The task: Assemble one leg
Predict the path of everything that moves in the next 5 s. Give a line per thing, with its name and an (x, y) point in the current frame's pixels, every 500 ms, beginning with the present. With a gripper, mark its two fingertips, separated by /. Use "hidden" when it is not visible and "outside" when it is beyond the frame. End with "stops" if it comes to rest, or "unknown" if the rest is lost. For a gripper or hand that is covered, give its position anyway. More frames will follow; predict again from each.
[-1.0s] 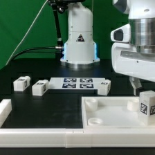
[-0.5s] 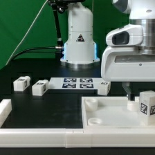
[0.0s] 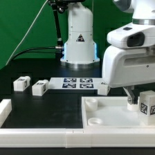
white tagged table leg: (148, 109) (148, 109) (148, 109) (148, 109) (149, 109) (149, 109) (149, 109) (149, 109) (149, 109) (148, 109) (141, 108)
white square tabletop: (119, 114) (119, 114) (119, 114) (119, 115) (119, 115) (119, 115) (119, 115) (119, 115) (119, 114) (119, 114) (113, 112)
gripper: (136, 104)/outside (141, 103)/outside (142, 101)/outside (143, 100)/outside (145, 100)/outside (141, 98)/outside (140, 101)/outside (141, 103)/outside (144, 102)/outside (143, 100)/outside (136, 99)/(151, 102)

